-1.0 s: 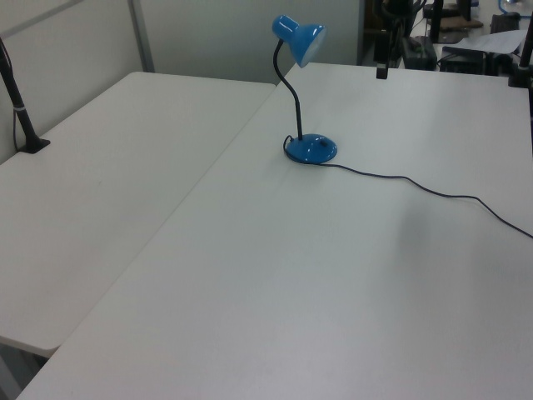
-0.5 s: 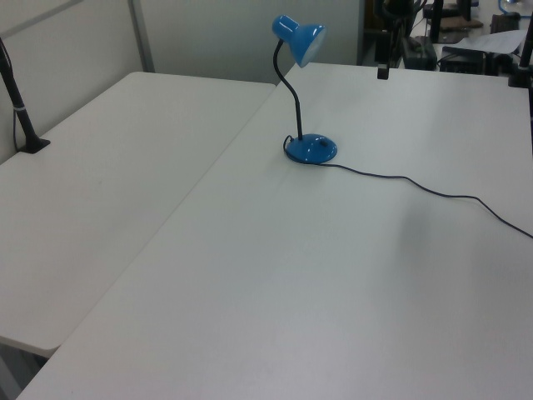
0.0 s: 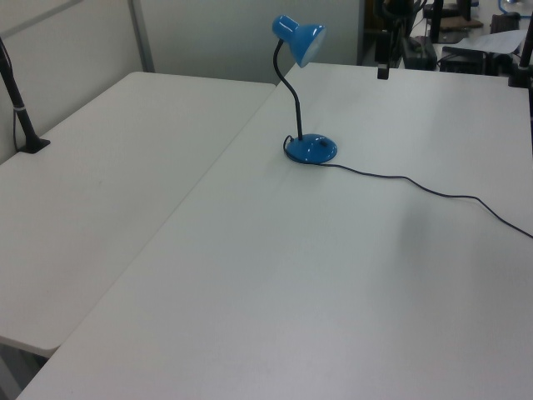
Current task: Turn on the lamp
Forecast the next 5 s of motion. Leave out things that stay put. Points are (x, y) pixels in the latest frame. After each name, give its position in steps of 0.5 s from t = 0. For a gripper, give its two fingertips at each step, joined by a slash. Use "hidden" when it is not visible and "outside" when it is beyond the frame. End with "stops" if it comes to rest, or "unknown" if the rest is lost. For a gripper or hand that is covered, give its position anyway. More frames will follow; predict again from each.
gripper: (393, 60)/(383, 78) (392, 63)/(384, 79) (388, 75)/(388, 76) (388, 75)/(388, 76) (386, 83)/(386, 84) (357, 102)/(357, 102) (344, 120)/(344, 120) (338, 131)/(338, 131) (330, 132)/(330, 133) (326, 134)/(326, 134) (326, 139)/(326, 139)

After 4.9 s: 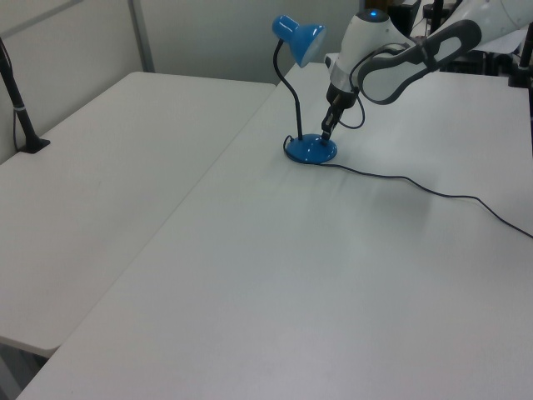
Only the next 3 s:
gripper: (326, 137)/(326, 138) (324, 139)/(324, 139) (324, 139)/(324, 139) (322, 139)/(322, 139) (317, 129)/(317, 129) (334, 132)/(334, 132) (363, 110)/(363, 110)

